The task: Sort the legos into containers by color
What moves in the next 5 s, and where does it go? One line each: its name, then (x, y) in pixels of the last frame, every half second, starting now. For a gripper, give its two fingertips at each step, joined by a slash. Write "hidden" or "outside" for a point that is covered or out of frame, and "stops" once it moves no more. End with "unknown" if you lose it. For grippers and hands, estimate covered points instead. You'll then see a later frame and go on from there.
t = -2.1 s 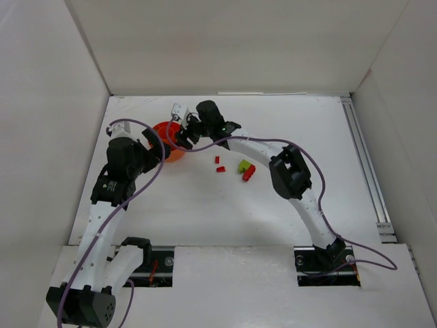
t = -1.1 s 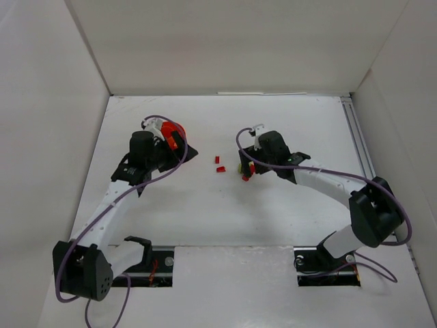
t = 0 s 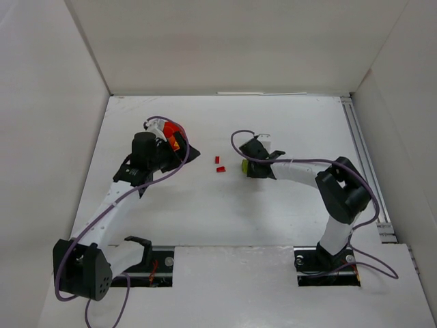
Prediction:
lime green lego brick: (244, 165) (236, 161) (231, 157) (230, 154) (226, 154) (205, 152) hidden hidden hidden hidden hidden
lime green lego brick: (247, 166) (240, 158) (234, 154) (234, 151) (240, 144) (247, 144) (246, 146) (247, 145) (246, 146) (240, 149) (228, 151)
long red lego brick: hidden (247, 156) (240, 152) (239, 150) (247, 144) (253, 143) hidden hidden hidden hidden (235, 150)
robot's left gripper: (180, 160)/(199, 152) (197, 160)/(214, 158) (217, 159)/(230, 159) (229, 159)/(233, 159) (225, 159)/(230, 158) (190, 152)/(196, 149) (162, 128)/(168, 124) (161, 134)/(167, 131) (157, 136)/(171, 129) (188, 130)/(206, 127) (217, 141)/(230, 140)
robot's right gripper: (252, 172)/(258, 172) (246, 163)/(251, 160) (237, 159)/(242, 155) (236, 157)/(241, 153) (246, 151)/(251, 149) (252, 152)/(258, 149) (250, 154)/(256, 151) (251, 152)/(257, 150) (252, 152)/(258, 149) (241, 159)/(245, 155) (233, 154)/(238, 151)

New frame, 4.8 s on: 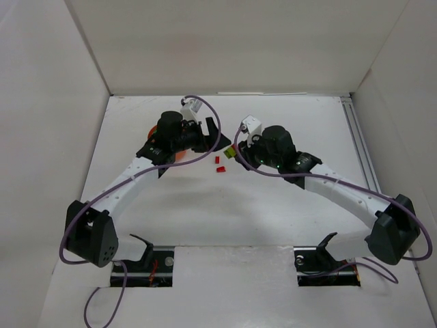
lime green lego brick: (230, 152) (225, 150) (226, 149) (228, 147) (223, 147) (192, 142) hidden (167, 136) hidden hidden hidden
long red lego brick: (237, 150) (233, 148) (234, 148) (234, 144) (241, 137) (259, 126) (263, 129) (265, 130) (247, 141) (229, 156) (228, 155)
robot's left gripper: (214, 141)/(230, 141) (225, 141)/(231, 141) (225, 141)/(233, 140) (225, 142)/(232, 142) (225, 141)/(230, 140) (192, 142)/(198, 140) (159, 125)/(165, 121) (158, 128)/(167, 123) (167, 126)/(185, 119) (222, 131)/(233, 147) (226, 141)/(229, 154)
robot's right gripper: (235, 158)/(240, 154) (229, 156)/(234, 153) (231, 154)/(236, 152) (231, 151)/(236, 148) (231, 148)/(236, 146) (258, 130)/(264, 129) (261, 135)/(267, 133) (264, 135)/(270, 133) (248, 145)/(251, 141) (230, 161)/(229, 156) (229, 161)/(228, 156)

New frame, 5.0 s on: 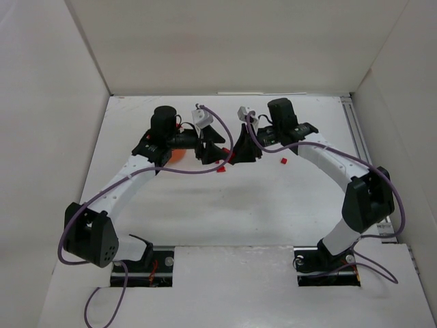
long red lego brick: (228, 155) (225, 151) (218, 137) (184, 104) (172, 119) (171, 121) (173, 123) (172, 125) (171, 128) (171, 131) hidden
robot's left gripper: (226, 141)/(229, 154) (227, 145)/(228, 149) (213, 129)/(215, 132) (177, 97)/(182, 97) (168, 114)/(173, 113) (167, 115)/(172, 115) (170, 116)/(174, 116) (169, 116)/(173, 116) (169, 120)/(174, 120) (165, 122)/(182, 122) (193, 117)/(217, 122)
robot's right gripper: (229, 161)/(228, 156) (228, 157)/(227, 152) (229, 149)/(230, 139) (242, 134)/(251, 127) (263, 131)/(282, 125) (267, 133)/(286, 127) (267, 133)/(286, 128) (266, 137)/(285, 131) (265, 137)/(284, 131) (265, 138)/(284, 133) (276, 140)/(297, 138)

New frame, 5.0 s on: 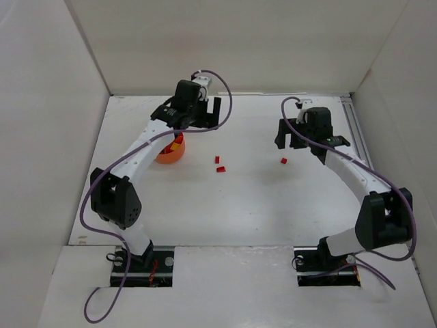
small red lego brick: (217, 160) (217, 160) (212, 152) (207, 145) hidden hidden hidden hidden hidden hidden hidden
robot's left gripper: (193, 118)/(217, 122) (211, 154)/(227, 156) (214, 156)/(224, 158) (218, 157)/(221, 157) (193, 127)/(196, 126) (172, 121)/(175, 120) (168, 125)/(183, 122) (204, 148)/(221, 161) (216, 163)/(229, 175) (218, 164)/(226, 172) (219, 166)/(223, 169)
robot's right gripper: (276, 140)/(297, 138) (296, 138)/(318, 140) (296, 139)/(319, 141) (297, 138)/(319, 140) (298, 138)/(321, 140) (300, 138)/(324, 140) (301, 138)/(324, 140) (296, 141)/(318, 142) (293, 143)/(315, 143) stops

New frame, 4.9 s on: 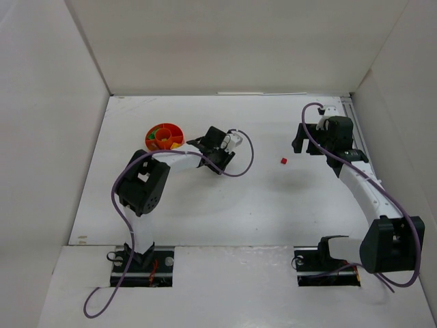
tiny red square lego: (283, 161) (283, 161) (283, 161) (283, 161) (283, 161) (283, 161) (283, 161) (283, 161) (283, 161) (287, 165) (290, 167)
robot's left gripper: (219, 166)/(224, 170) (216, 165)/(219, 166) (190, 128)/(193, 129) (177, 124)/(180, 124) (173, 129)/(180, 128) (169, 129)/(182, 128) (166, 115)/(191, 112) (176, 125)/(200, 123) (173, 122)/(197, 119) stops
robot's right gripper: (293, 143)/(315, 143) (293, 143)/(315, 143) (292, 144)/(314, 144) (293, 145)/(314, 145) (292, 146)/(314, 146) (291, 146)/(312, 146) (279, 154)/(298, 154) (278, 157)/(291, 158) (281, 156)/(287, 156) (282, 159)/(286, 159) (279, 157)/(290, 157)

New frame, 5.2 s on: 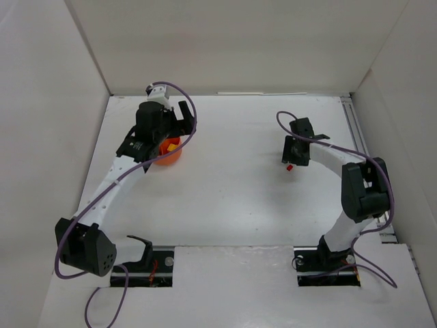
tiny red square lego: (290, 167) hidden hidden (252, 146) (247, 147) (243, 148) (240, 148) hidden hidden (240, 135) hidden
robot's left gripper: (172, 123)/(196, 120) (174, 124)/(198, 122) (174, 123)/(198, 121) (207, 130)/(221, 133) (230, 143)/(238, 147) (235, 144)/(240, 146) (238, 143)/(244, 145) (241, 144)/(243, 145) (241, 138)/(242, 139) (237, 131)/(239, 131) (203, 117)/(206, 117)
robot's right gripper: (285, 162)/(297, 164) (285, 166)/(294, 168) (287, 167)/(291, 168) (250, 148)/(253, 144) (243, 156)/(244, 150) (238, 155)/(239, 150) (238, 149)/(240, 144) (239, 147)/(241, 142) (238, 142)/(242, 137) (232, 140)/(244, 127) (243, 143)/(259, 125)

